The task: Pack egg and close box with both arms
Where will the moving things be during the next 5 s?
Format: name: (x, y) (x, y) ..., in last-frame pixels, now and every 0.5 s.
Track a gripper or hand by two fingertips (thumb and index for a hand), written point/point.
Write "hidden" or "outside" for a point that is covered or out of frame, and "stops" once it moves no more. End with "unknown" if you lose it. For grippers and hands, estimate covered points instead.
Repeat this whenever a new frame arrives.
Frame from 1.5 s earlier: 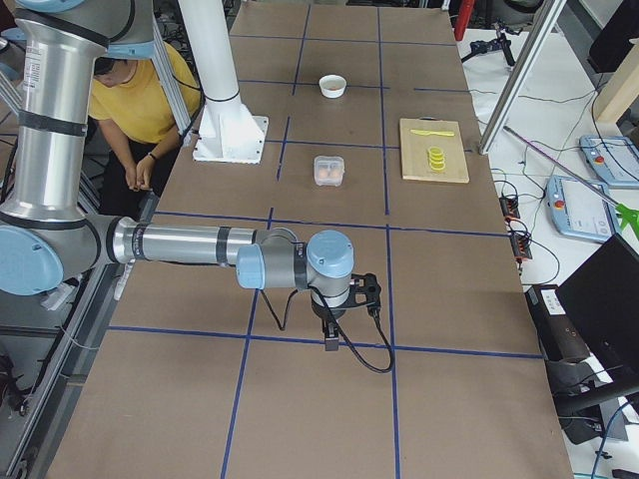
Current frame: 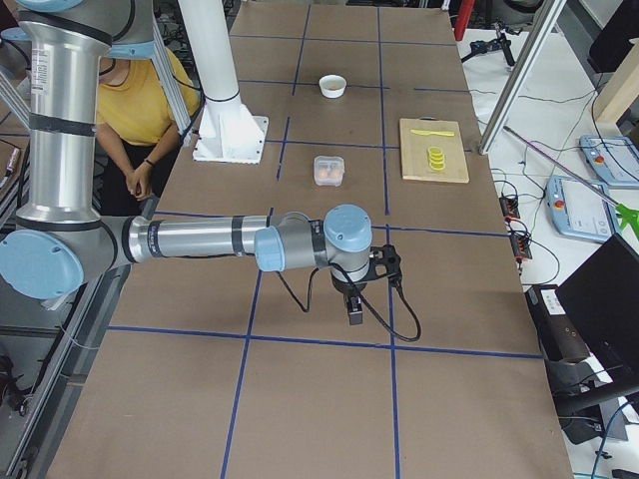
hand on the left: (136, 187)/(135, 195) (136, 186)/(135, 194) (136, 186)/(136, 194) (137, 186)/(136, 194) (137, 186)/(136, 194) (130, 187)/(126, 196) (124, 189)/(117, 199) (123, 189)/(115, 198) (124, 188)/(118, 196) (123, 181)/(117, 190) (123, 174)/(117, 183)
robot's left gripper: outside outside (375, 25)/(362, 29) (350, 57)/(346, 62) (337, 71)/(336, 76) (336, 78)/(335, 84) (335, 83)/(334, 89) stops
robot's right gripper: (343, 288)/(349, 322) (354, 269)/(361, 302) (353, 264)/(359, 296) (353, 264)/(359, 295) (353, 265)/(359, 296) stops

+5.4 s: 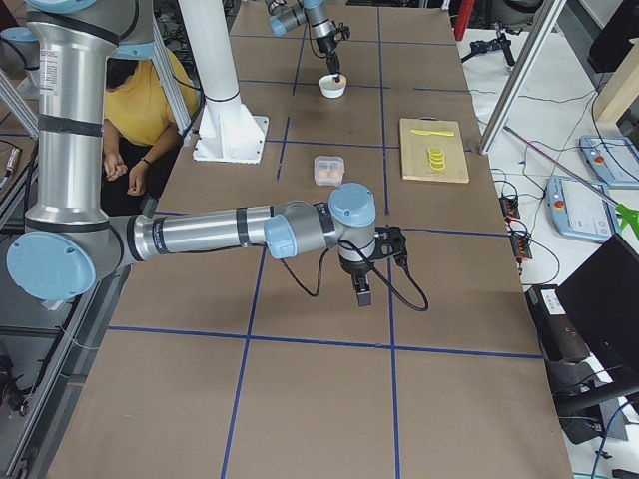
brown egg: (337, 79) (349, 101) (346, 118) (341, 135) (336, 145) (331, 154) (326, 164) stops
hand on the left: (125, 169)/(118, 178) (126, 167)/(118, 175) (127, 167)/(119, 175) (128, 167)/(121, 175) (130, 163)/(123, 172) (132, 160)/(125, 169) (134, 157)/(128, 166) (129, 149)/(123, 156) (125, 140)/(119, 147) (122, 133)/(117, 140) (124, 132)/(121, 139)
robot's left gripper: (335, 80)/(334, 84) (350, 98)/(347, 101) (347, 120)/(339, 122) (343, 135)/(333, 138) (338, 150)/(327, 153) (332, 155)/(321, 158) (333, 155)/(317, 159) (335, 151)/(313, 156) (345, 143)/(323, 147) (371, 104)/(351, 109) (408, 28)/(391, 39)

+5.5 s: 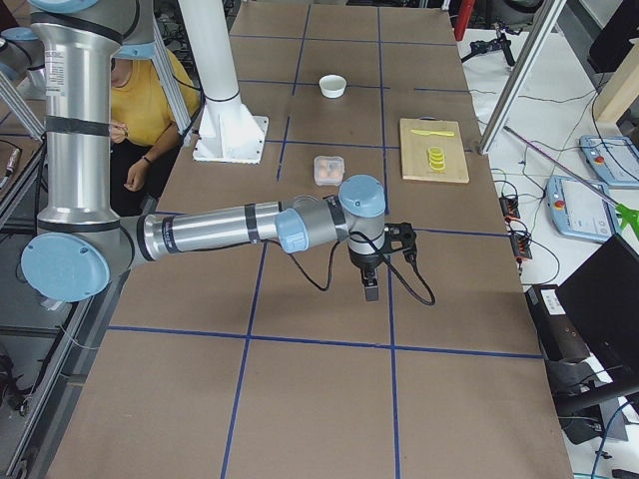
hand on the left: (127, 131)/(124, 138) outside outside outside (126, 143)/(123, 151) (127, 144)/(123, 152) (128, 146)/(123, 153) (127, 146)/(122, 153) (128, 147)/(122, 154) (130, 148)/(124, 155) (136, 148)/(131, 156)
robot's left gripper: outside/(388, 4) outside outside stops
robot's right gripper: (366, 266)/(371, 297) (362, 252)/(369, 282) (352, 216)/(356, 243) (334, 192)/(335, 213) (327, 177)/(327, 179) (328, 166)/(328, 166) (337, 188)/(337, 188) (346, 225)/(348, 232) (346, 273)/(353, 299) (316, 322)/(318, 356) (309, 326)/(307, 361)

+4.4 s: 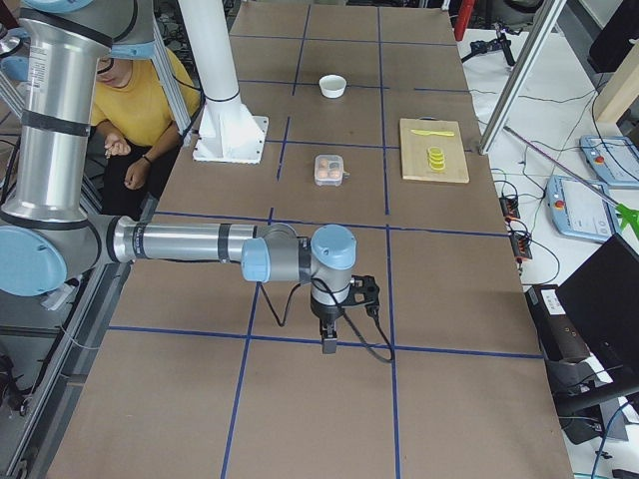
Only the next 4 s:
hand on the left: (129, 148)/(123, 155) (135, 148)/(130, 156) (142, 148)/(137, 157) (146, 150)/(142, 159) (145, 157)/(140, 166) (143, 163)/(138, 172) (141, 168)/(136, 177) (139, 170)/(135, 179) (138, 173)/(134, 182)
robot's right gripper: (322, 316)/(325, 350) (306, 330)/(305, 365) (323, 313)/(323, 348) (324, 314)/(324, 349) (323, 315)/(323, 350) (322, 316)/(322, 352) stops

